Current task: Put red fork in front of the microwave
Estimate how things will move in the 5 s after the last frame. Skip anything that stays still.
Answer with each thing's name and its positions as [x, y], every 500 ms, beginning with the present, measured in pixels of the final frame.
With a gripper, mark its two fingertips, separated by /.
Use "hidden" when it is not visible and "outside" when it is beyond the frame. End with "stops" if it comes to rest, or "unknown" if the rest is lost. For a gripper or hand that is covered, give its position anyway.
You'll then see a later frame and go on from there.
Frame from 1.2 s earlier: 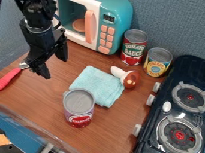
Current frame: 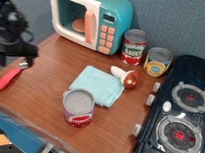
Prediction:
metal spoon with red handle: [15, 73] [15, 73] [15, 73] [15, 73] [16, 74] [19, 79] [32, 71] [48, 59] [59, 53] [64, 54] [69, 56]
black robot gripper: [3, 66]/[30, 66] [0, 62]/[17, 67] [0, 66]/[16, 72] [1, 74]/[18, 81] [7, 75]/[18, 81] [13, 80]/[22, 84] [29, 73]/[38, 74] [47, 62]/[56, 60] [60, 57]/[68, 53] [64, 59]/[71, 55] [68, 61]/[75, 57]

